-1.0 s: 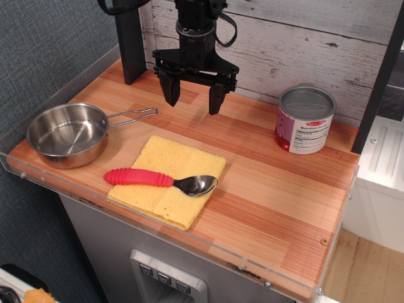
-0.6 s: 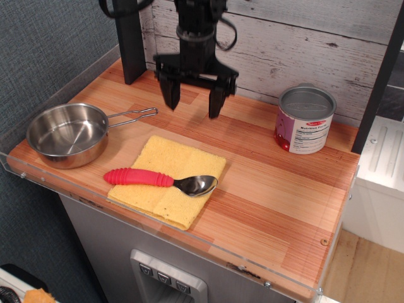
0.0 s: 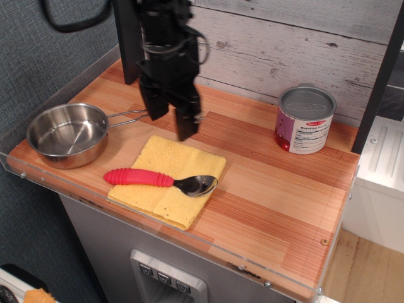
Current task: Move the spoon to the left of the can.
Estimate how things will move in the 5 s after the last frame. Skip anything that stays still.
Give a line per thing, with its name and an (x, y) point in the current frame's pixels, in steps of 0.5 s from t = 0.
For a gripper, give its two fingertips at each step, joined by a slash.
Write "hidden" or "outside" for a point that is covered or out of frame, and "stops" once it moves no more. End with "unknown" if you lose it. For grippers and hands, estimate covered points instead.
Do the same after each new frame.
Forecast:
red-handled spoon: (160, 181) (160, 181) (160, 181) (160, 181) (160, 181) (160, 181) (161, 184) (155, 158) (158, 146) (194, 132) (207, 117)
black robot gripper: (157, 119)/(186, 140) (147, 132)/(144, 160) (144, 146)/(128, 179) (147, 154)/(131, 189) (152, 160)/(137, 195) (150, 174)/(143, 195) (150, 179)/(145, 195) (144, 157)/(139, 172) (146, 145)/(141, 160) (182, 129)/(176, 144) (196, 114)/(190, 128)

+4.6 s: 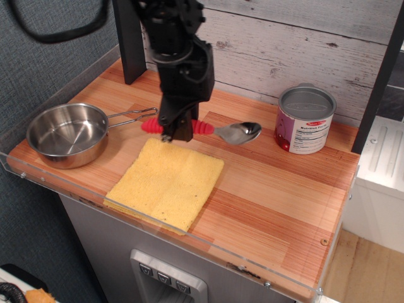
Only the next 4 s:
red-handled spoon: (201, 129) (209, 114) (216, 100) (219, 97) (219, 101) (220, 105) stops
black robot gripper: (189, 126)/(183, 141) (197, 111)/(192, 125) (206, 97)/(201, 110) (211, 92)/(205, 107) (213, 93)/(205, 112) (216, 94)/(206, 117) (211, 86)/(202, 110) (191, 68)/(192, 90) (170, 69)/(187, 91)

